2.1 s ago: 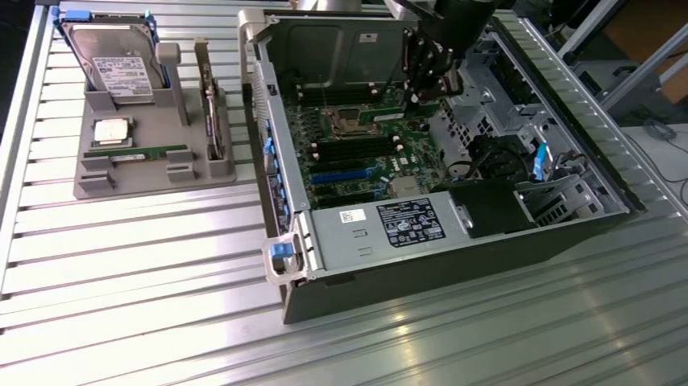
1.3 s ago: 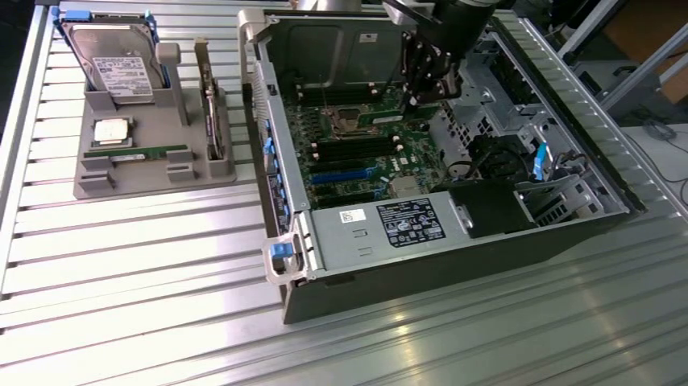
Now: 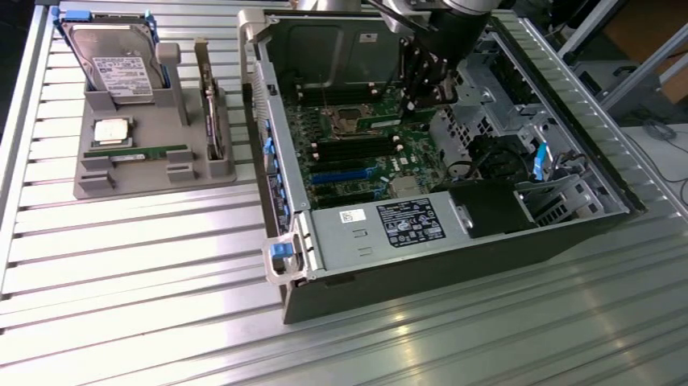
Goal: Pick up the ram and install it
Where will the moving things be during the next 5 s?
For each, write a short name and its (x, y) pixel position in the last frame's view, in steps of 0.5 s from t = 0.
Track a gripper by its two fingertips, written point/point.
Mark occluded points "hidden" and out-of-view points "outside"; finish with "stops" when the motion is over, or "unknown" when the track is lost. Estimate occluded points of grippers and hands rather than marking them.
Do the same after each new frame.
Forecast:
green RAM stick: (396, 120) (395, 122) (394, 124) (394, 124) (393, 125) (393, 127) (392, 128) stops
black robot gripper: (404, 119)/(402, 115) (404, 121)/(402, 116) (403, 121)/(401, 117) (403, 123)/(400, 118) (402, 124)/(400, 120) (401, 126)/(399, 121) (401, 127)/(399, 123) (400, 128)/(398, 123) stops

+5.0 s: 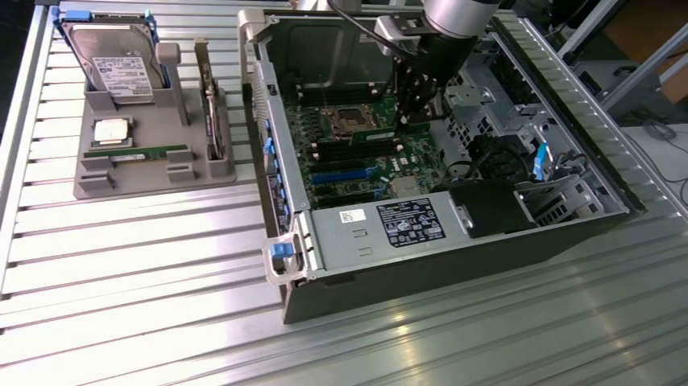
green RAM stick: (390, 133) (390, 134) (389, 135) (389, 136) (388, 137) (383, 138) (378, 140) (371, 141) (364, 142) (362, 144) (360, 145)
black robot gripper: (398, 132)/(396, 128) (397, 133)/(395, 129) (397, 134)/(395, 130) (396, 135)/(394, 131) (396, 136)/(393, 132) (391, 137)/(389, 133) (386, 139)/(384, 134) (379, 139)/(377, 135) (373, 140)/(371, 136) (370, 142)/(368, 138) (369, 144)/(367, 140)

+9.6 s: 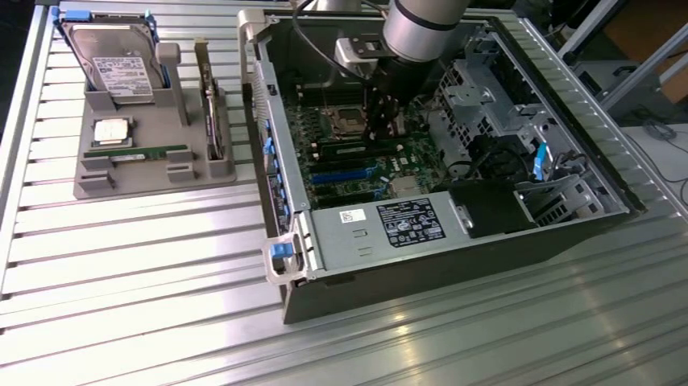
black robot gripper: (368, 148)/(365, 143) (369, 141)/(366, 133) (380, 137)/(376, 128) (402, 135)/(398, 126) (415, 130)/(411, 121) (423, 122)/(419, 115) (431, 118)/(428, 112) (436, 110)/(432, 104) (430, 109)/(427, 104) (418, 115)/(416, 110) (409, 122)/(407, 118)

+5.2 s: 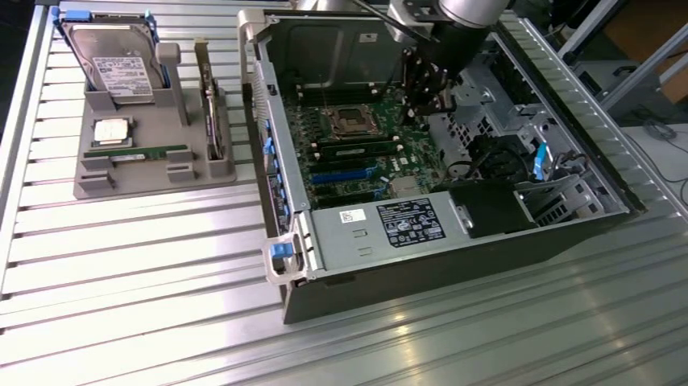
black robot gripper: (405, 125)/(403, 121) (402, 133)/(400, 129) (399, 139)/(397, 134) (397, 145)/(394, 140) (394, 142)/(391, 137) (380, 144)/(378, 139) (365, 147)/(363, 143) (369, 142)/(367, 138) (368, 142)/(366, 138) (364, 145)/(362, 141) (360, 149)/(358, 145)

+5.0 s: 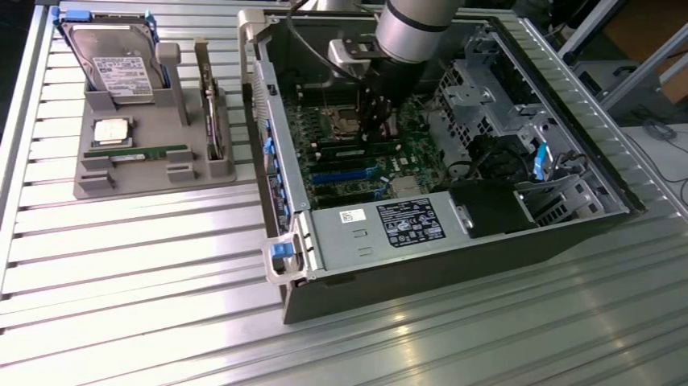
black robot gripper: (360, 149)/(358, 145) (362, 144)/(360, 139) (379, 140)/(377, 136) (404, 138)/(402, 134) (417, 134)/(415, 129) (430, 123)/(427, 118) (442, 102)/(440, 98) (448, 94)/(445, 90) stops

